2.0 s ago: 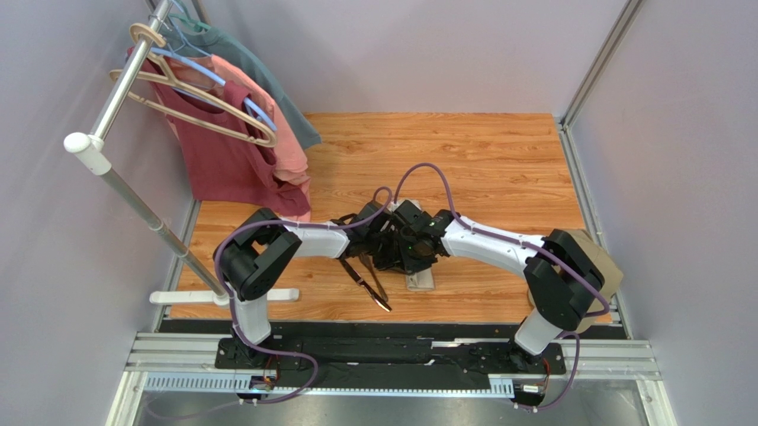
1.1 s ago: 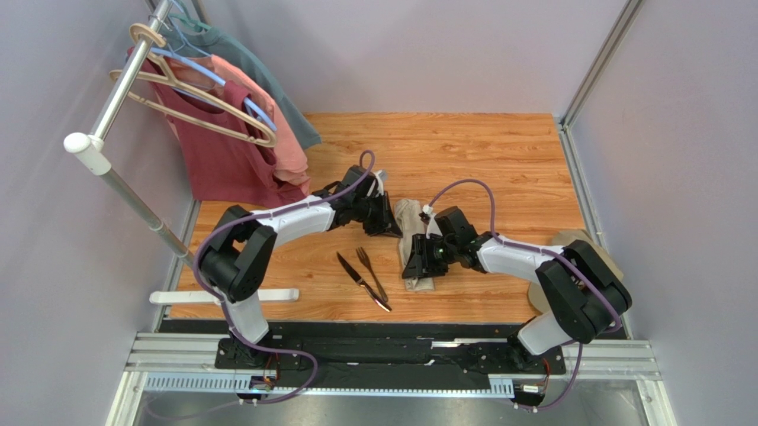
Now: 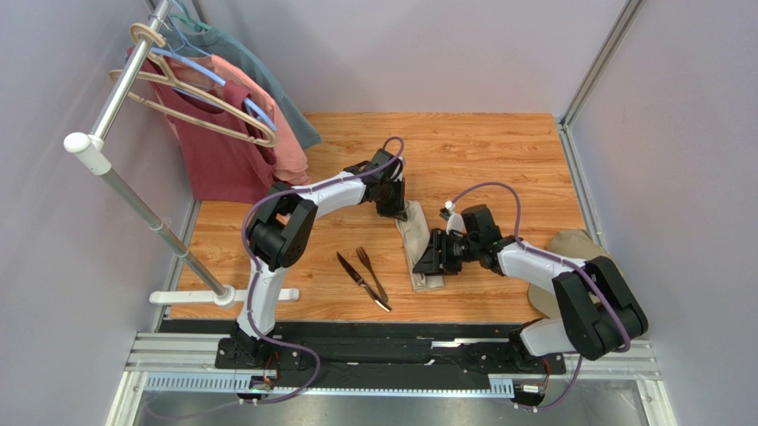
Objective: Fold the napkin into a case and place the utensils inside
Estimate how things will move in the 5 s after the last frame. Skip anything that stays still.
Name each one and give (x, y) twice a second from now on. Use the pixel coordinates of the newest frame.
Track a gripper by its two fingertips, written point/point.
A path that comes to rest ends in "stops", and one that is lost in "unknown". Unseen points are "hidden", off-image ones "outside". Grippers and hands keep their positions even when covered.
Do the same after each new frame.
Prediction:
robot's left gripper: (405, 218)/(405, 218) (404, 216)/(404, 216) (403, 213)/(403, 213) (401, 199)/(408, 201) (398, 196)/(402, 197) (395, 202)/(400, 203) (398, 205)/(404, 207) (399, 204)/(399, 205) stops
robot's right gripper: (413, 271)/(422, 273) (410, 265)/(415, 266) (408, 272)/(411, 273) (407, 266)/(413, 268) (409, 225)/(410, 225) (407, 226)/(407, 226) (404, 221)/(404, 221) (405, 218)/(405, 218) (403, 213)/(403, 213) (396, 208)/(396, 208) (405, 216)/(405, 216)

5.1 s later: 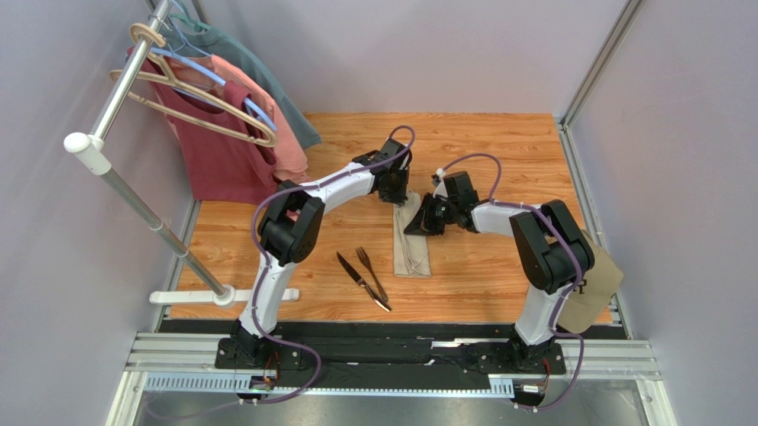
robot's left gripper: (404, 204)/(404, 204) (377, 202)/(398, 201) (345, 226)/(365, 223) (375, 244)/(375, 244) (399, 253)/(399, 253) (406, 253)/(406, 253) (406, 253)/(406, 253) (392, 246)/(392, 246) (403, 238)/(403, 238) stops
robot's right gripper: (405, 231)/(405, 231) (406, 226)/(416, 227) (396, 250)/(419, 243) (406, 257)/(421, 249) (416, 261)/(424, 257) (417, 254)/(417, 254) (410, 261)/(410, 261) (407, 262)/(407, 262) (404, 261)/(406, 261) (399, 260)/(414, 256) (397, 258)/(411, 252)

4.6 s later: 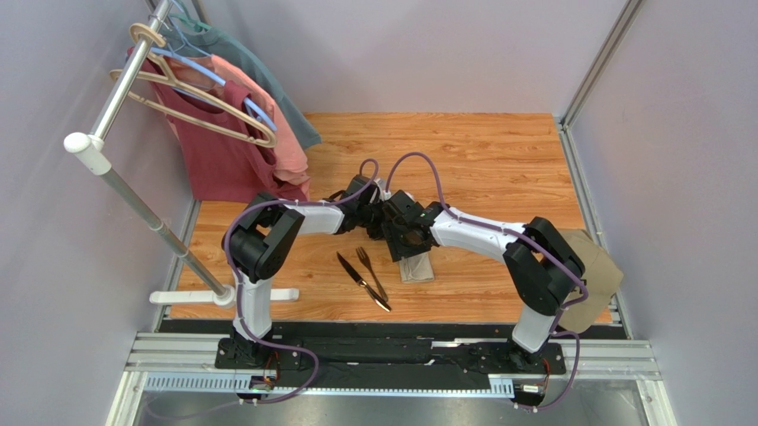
beige cloth napkin: (412, 238) (412, 238) (402, 238) (389, 237) (403, 239) (403, 234) (380, 222) (377, 224) (385, 215) (389, 214) (392, 214)
robot's left gripper: (404, 238)/(404, 238) (404, 238)/(404, 238) (383, 233)/(390, 228) (348, 200)/(359, 197) (370, 231)/(376, 230) (370, 225)/(376, 224) (351, 227)/(358, 225) (340, 226)/(350, 222) (356, 228)/(368, 214) (363, 215)/(373, 204) (372, 246)/(379, 223)
robot's right gripper: (396, 259)/(412, 254) (398, 258)/(409, 253) (396, 254)/(396, 254) (377, 242)/(377, 242) (407, 247)/(407, 247) (405, 228)/(405, 228) (376, 210)/(376, 210) (376, 213)/(376, 213) (384, 203)/(384, 203) (388, 200)/(388, 200) (392, 204)/(392, 204)

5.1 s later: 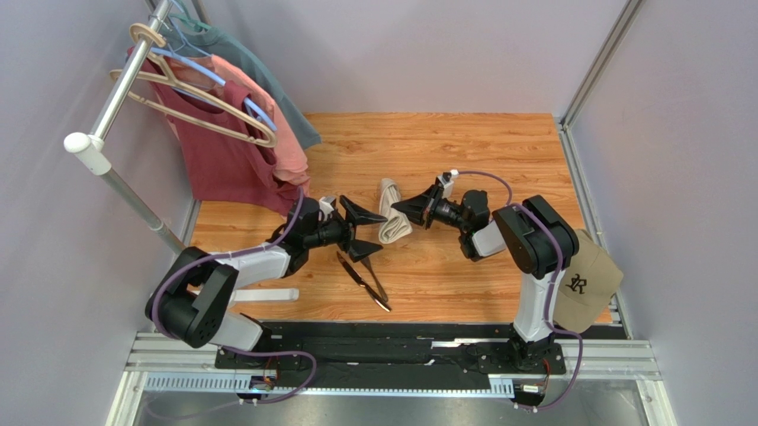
beige cloth napkin: (393, 214) (396, 211) (399, 213) (412, 218) (417, 237) (413, 238) (412, 239) (410, 237) (409, 234) (412, 218) (403, 224)
robot's left gripper: (381, 245)/(386, 219) (396, 240)/(395, 217) (398, 226)/(398, 226) (414, 239)/(415, 239) (407, 268)/(412, 267) (380, 253)/(398, 253) (414, 256)/(415, 256) (403, 266)/(405, 267) (396, 252)/(400, 252) (401, 229)/(407, 229) (340, 221)/(364, 222)
robot's right gripper: (392, 204)/(392, 204) (395, 202)/(395, 202) (398, 206)/(397, 208) (426, 212)/(436, 222) (441, 236)/(455, 242) (424, 213)/(426, 214) (421, 196)/(421, 196) (428, 201)/(428, 201) (431, 188)/(432, 189) (429, 196)/(431, 199) (383, 225)/(401, 221)

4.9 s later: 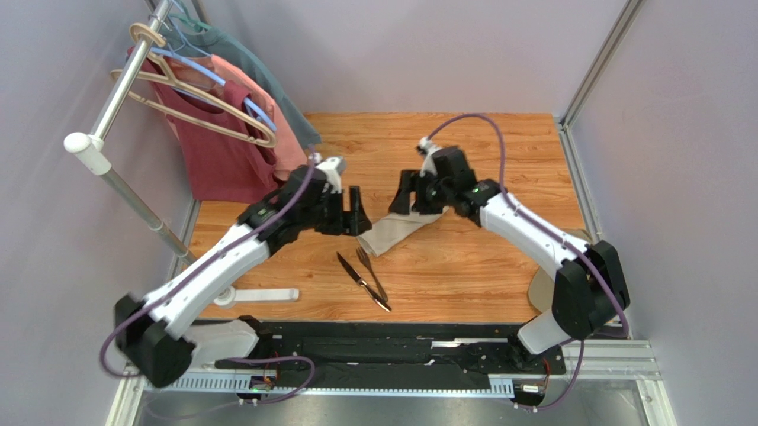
dark metal fork: (372, 273) (372, 273) (374, 273) (381, 265) (392, 234) (383, 245) (381, 239) (373, 228) (369, 226) (371, 233) (375, 235)
robot's left gripper: (346, 224)/(370, 226) (315, 246)/(338, 246) (310, 253)/(334, 253) (310, 249)/(332, 241) (331, 241)/(348, 232) (356, 247)/(365, 242) (366, 238)/(366, 238) (355, 232)/(355, 232) (354, 237)/(354, 237) (357, 243)/(357, 243) (359, 244)/(359, 244)
robot's right gripper: (392, 210)/(412, 209) (382, 279)/(393, 273) (375, 284)/(382, 278) (387, 271)/(387, 271) (404, 237)/(404, 237) (403, 248)/(403, 248) (401, 248)/(409, 226) (436, 179)/(436, 179) (431, 197)/(431, 197) (431, 202)/(431, 202) (432, 205)/(432, 205)

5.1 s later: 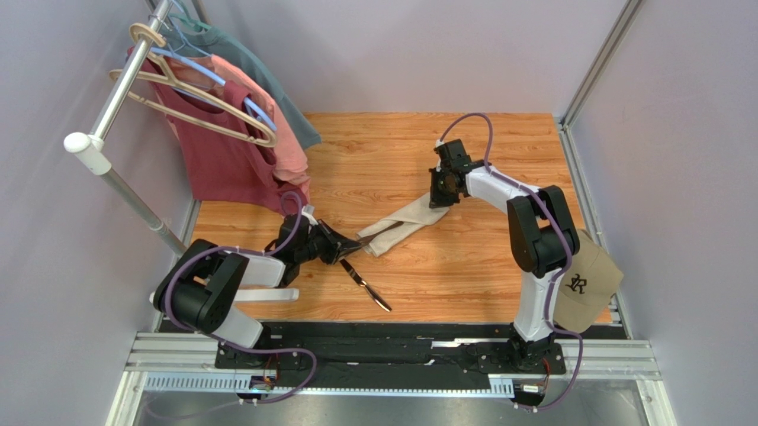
dark metal fork: (375, 235) (381, 232) (390, 216) (399, 213) stops
dark metal knife: (364, 282) (364, 282) (364, 282) (364, 282) (364, 282) (364, 282) (364, 282) (361, 285) (369, 277) (380, 273) (381, 272)
robot's left gripper: (359, 244)/(359, 244) (364, 240)/(364, 240) (371, 227)/(371, 227) (378, 218)/(378, 218) (374, 216)/(382, 209) (340, 220)/(363, 208) (303, 258)/(329, 250) (290, 273)/(316, 262) (300, 281)/(328, 266) (329, 267)/(352, 250) (340, 268)/(359, 249)
robot's right gripper: (432, 206)/(432, 206) (432, 206)/(432, 206) (431, 205)/(431, 205) (431, 205)/(431, 205) (431, 205)/(431, 205) (419, 198)/(438, 196) (369, 286)/(385, 271) (365, 297)/(373, 288) (377, 286)/(377, 285) (391, 277)/(391, 277) (393, 274)/(394, 274)

